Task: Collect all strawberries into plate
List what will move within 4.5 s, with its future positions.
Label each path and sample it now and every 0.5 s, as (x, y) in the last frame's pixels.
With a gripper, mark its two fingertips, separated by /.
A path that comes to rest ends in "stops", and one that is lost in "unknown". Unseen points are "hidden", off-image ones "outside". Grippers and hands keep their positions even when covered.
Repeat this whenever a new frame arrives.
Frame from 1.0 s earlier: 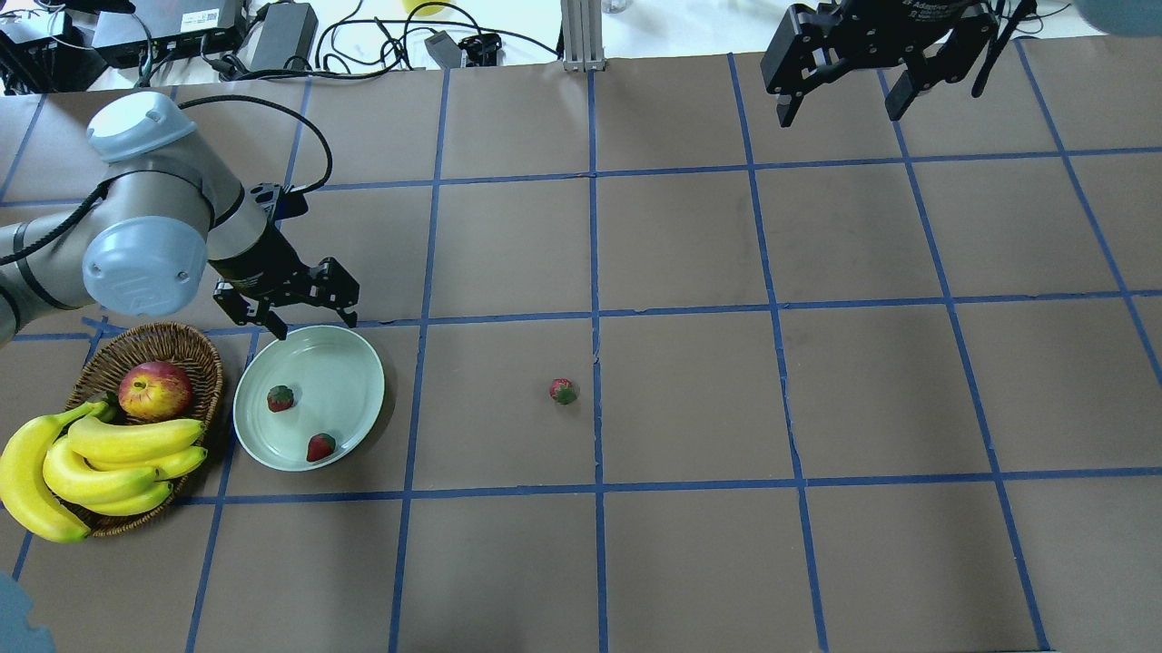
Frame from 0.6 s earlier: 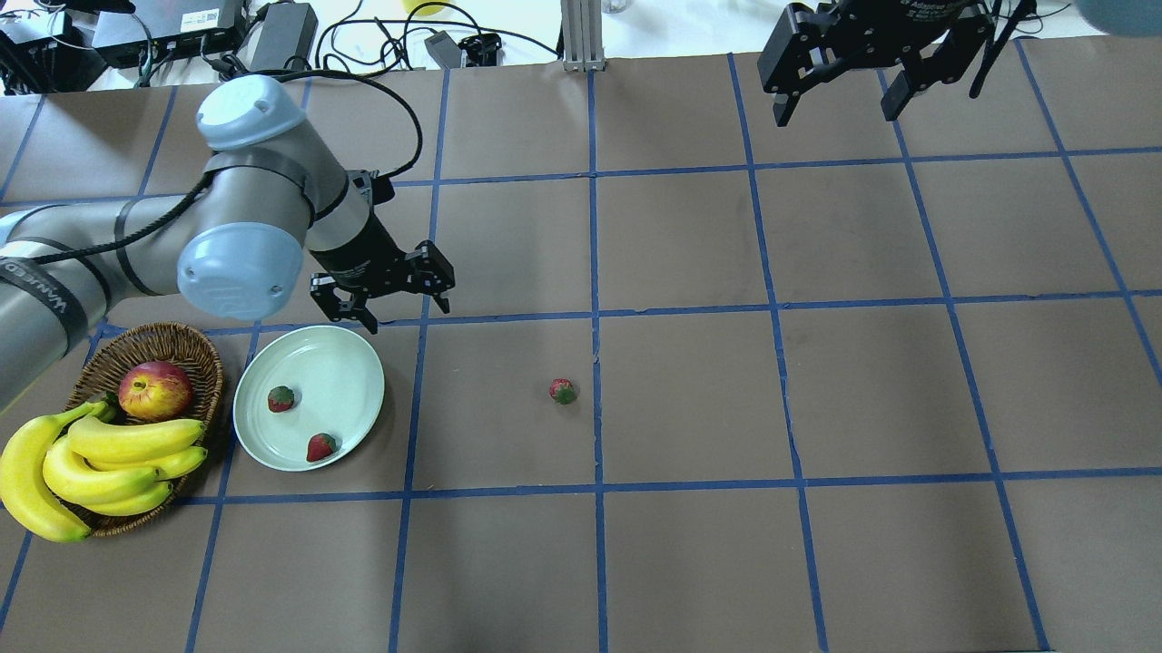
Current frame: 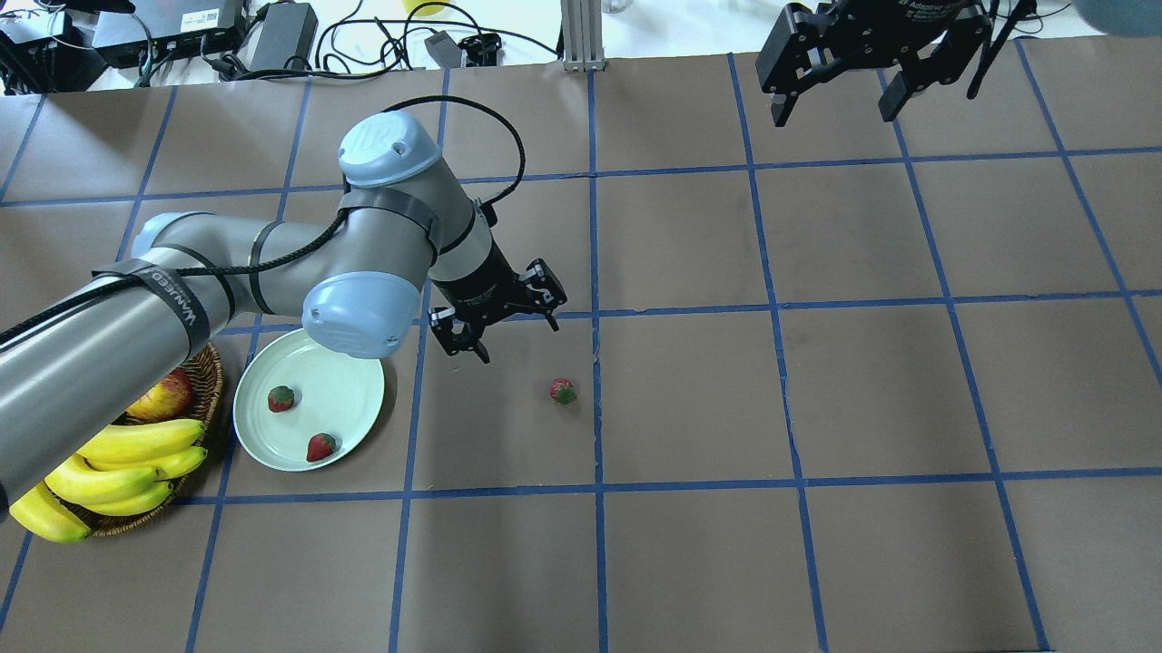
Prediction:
red strawberry: (563, 390) (563, 390) (563, 390) (550, 360) (463, 310) (362, 326) (322, 353) (335, 413) (341, 428) (343, 428)
robot's left gripper: (487, 357)/(550, 327) (526, 392)/(584, 361) (538, 406)/(584, 381) (551, 380)/(571, 370) (469, 308)/(490, 298) (339, 336)/(362, 332) (308, 374)/(331, 372) (270, 327)/(325, 322) (256, 264)/(330, 253) (226, 231)/(311, 219)

